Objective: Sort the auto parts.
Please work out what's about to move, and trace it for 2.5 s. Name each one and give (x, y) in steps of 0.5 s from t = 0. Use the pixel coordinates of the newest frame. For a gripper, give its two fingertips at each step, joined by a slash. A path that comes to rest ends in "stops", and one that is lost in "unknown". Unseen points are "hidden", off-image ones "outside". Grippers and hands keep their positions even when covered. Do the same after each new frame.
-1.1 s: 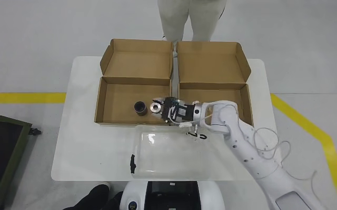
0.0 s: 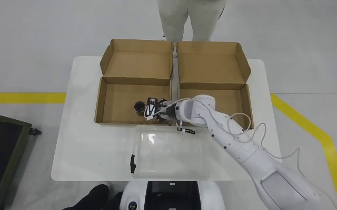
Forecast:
robot's right gripper: (149, 115)/(151, 105) (148, 117)/(152, 95) (147, 119)/(156, 81) (173, 120)/(190, 81) (211, 122)/(239, 89) (233, 127)/(268, 101)

